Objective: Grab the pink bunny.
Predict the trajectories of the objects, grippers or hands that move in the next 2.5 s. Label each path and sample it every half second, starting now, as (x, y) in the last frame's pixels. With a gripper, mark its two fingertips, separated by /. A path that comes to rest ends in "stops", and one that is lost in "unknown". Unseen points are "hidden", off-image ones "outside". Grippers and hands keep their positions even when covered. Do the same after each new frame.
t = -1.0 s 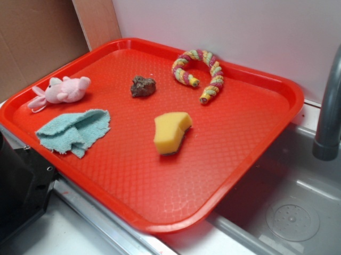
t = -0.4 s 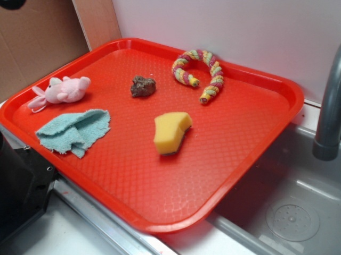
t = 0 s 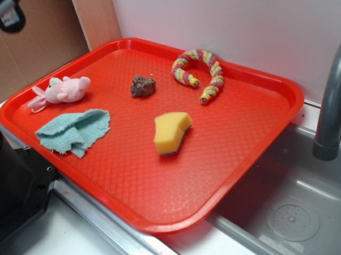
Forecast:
pink plush bunny: (62, 92) (62, 92) (62, 92) (61, 89) (65, 75) (69, 62)
robot's right gripper: (6, 5)/(21, 20) (37, 38)/(44, 60) (61, 68)/(66, 91) (61, 83)/(68, 106) (65, 87)/(71, 102) (67, 63)/(80, 72)

